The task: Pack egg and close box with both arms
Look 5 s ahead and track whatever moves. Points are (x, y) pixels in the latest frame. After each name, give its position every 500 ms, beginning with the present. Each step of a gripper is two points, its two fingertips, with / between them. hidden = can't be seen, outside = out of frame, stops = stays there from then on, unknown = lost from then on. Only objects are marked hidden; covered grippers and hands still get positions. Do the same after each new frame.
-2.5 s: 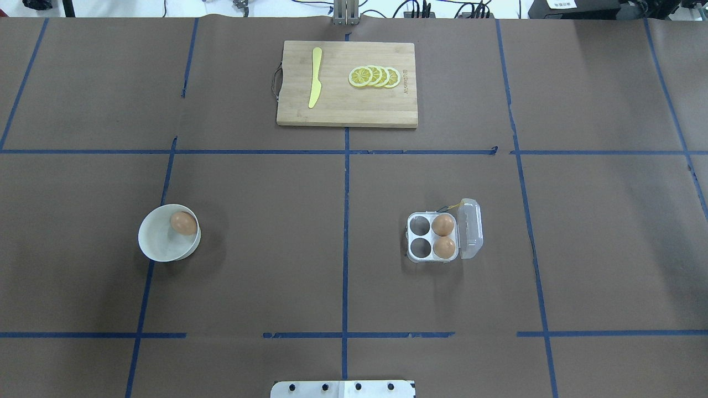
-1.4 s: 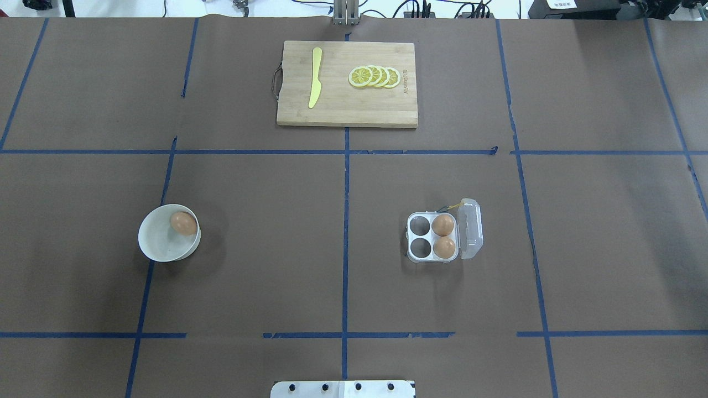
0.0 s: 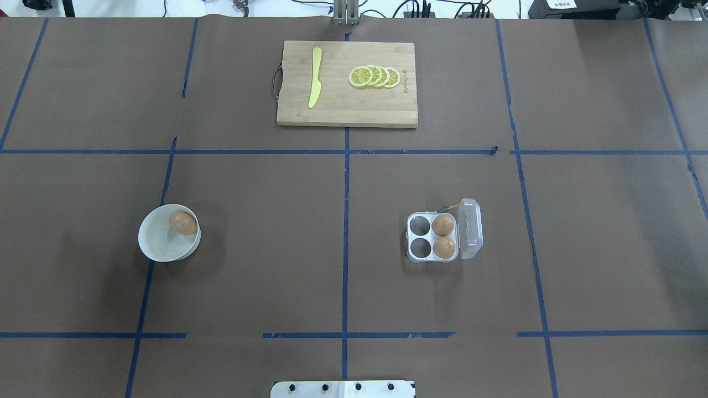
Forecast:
robot's left gripper: outside (57, 177)/(94, 171) (126, 195)/(162, 174) (148, 217)/(180, 195) (158, 235)/(186, 217) (165, 238)/(193, 221) (165, 238)/(192, 221) (162, 239)/(190, 222) stops

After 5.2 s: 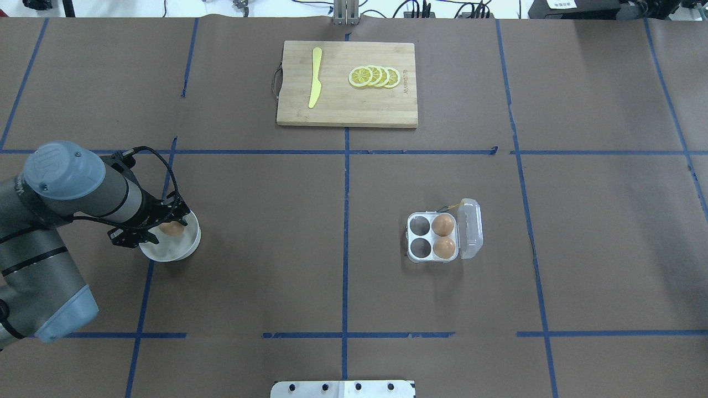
brown egg: (173, 226) (170, 226) (169, 227) (168, 228) (167, 230) (166, 227) (167, 224) (225, 204) (326, 192) (392, 204) (419, 222)
robot's left gripper: (157, 240)/(184, 223) (156, 238)/(182, 222) (156, 237)/(182, 222) (157, 237)/(181, 223) (159, 236)/(179, 224) (160, 234)/(179, 222) (160, 230)/(181, 218) (218, 208)/(238, 196) (318, 198)/(338, 187) (388, 209)/(408, 198) (411, 227)/(431, 217)
robot's right gripper: outside outside outside outside outside outside outside outside outside (702, 172)/outside (700, 174)/outside

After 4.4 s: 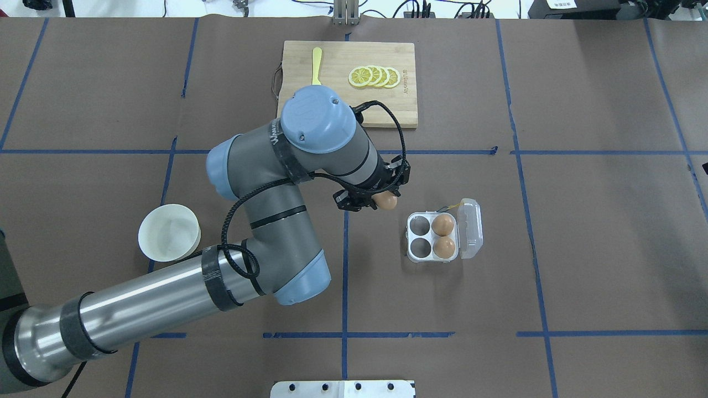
brown egg: (384, 199) (415, 219) (425, 228) (424, 227) (421, 223) (421, 223) (421, 223) (424, 225) stops
robot's left gripper: (375, 206)/(395, 195) (408, 224)/(428, 213) (414, 232)/(434, 222) (412, 232)/(433, 220) (403, 232)/(439, 212) (364, 206)/(400, 188) (262, 157)/(298, 146) (206, 113)/(242, 104) (131, 101)/(167, 98) (26, 101)/(63, 109) outside
robot's right gripper: (703, 172)/outside (700, 173)/outside (699, 174)/outside (699, 174)/outside (699, 174)/outside (655, 174)/(689, 171) (535, 184)/(571, 189) (413, 218)/(451, 226) (388, 201)/(429, 213) (496, 154)/(536, 168) (637, 134)/(676, 140)

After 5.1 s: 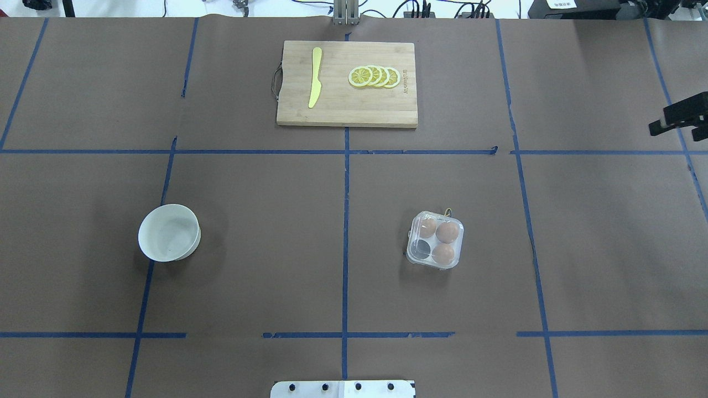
robot's right gripper: (648, 133)/(687, 138) outside outside outside outside stops

